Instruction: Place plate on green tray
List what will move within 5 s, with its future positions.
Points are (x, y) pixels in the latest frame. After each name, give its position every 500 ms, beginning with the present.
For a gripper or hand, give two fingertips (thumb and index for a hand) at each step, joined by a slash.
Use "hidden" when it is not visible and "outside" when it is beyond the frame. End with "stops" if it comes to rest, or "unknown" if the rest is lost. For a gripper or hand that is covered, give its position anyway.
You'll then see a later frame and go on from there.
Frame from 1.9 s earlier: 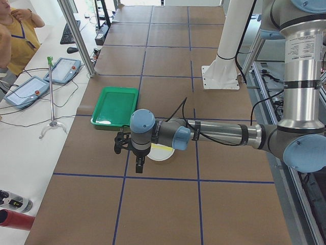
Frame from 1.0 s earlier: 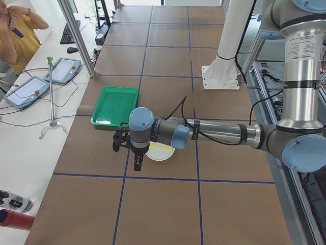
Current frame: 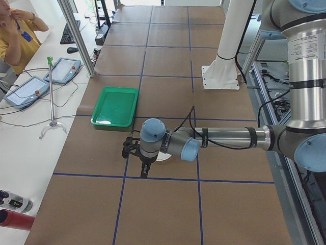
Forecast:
white plate with yellow utensil: (160, 148) (160, 148) (160, 147) (160, 147) (161, 146) (161, 145) (162, 141) (165, 134) (158, 121) (144, 113) (129, 106)
human hand on the left: (9, 19)/(11, 16) (37, 36)/(41, 36) (55, 45)/(60, 48) (52, 38)/(57, 40) (50, 34)/(55, 36) (49, 35)/(54, 38) (49, 37)/(54, 39) (50, 37)/(55, 40) (52, 40)/(57, 44) (53, 42)/(58, 46) (53, 43)/(58, 47)
human hand on the right: (15, 18)/(10, 14) (35, 36)/(34, 36) (47, 47)/(49, 50) stops
robot's left gripper: (144, 175)/(148, 158) (147, 172)/(152, 158) (150, 162)/(154, 150) (150, 165)/(154, 154) (152, 165)/(155, 156) (153, 163)/(155, 157) (154, 156)/(154, 156) (159, 147)/(159, 146) (153, 134)/(153, 133) (137, 119)/(137, 118) (122, 114)/(122, 113)

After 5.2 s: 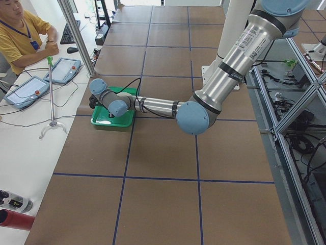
robot's left gripper: (117, 114)/(117, 113) (111, 113)/(111, 113) (114, 114)/(114, 114) (116, 115)/(116, 114) (115, 119)/(117, 109) (111, 125)/(115, 113) (114, 137)/(119, 122) (127, 161)/(132, 144) (145, 179)/(149, 161) (151, 189)/(155, 170) (153, 191)/(157, 172)

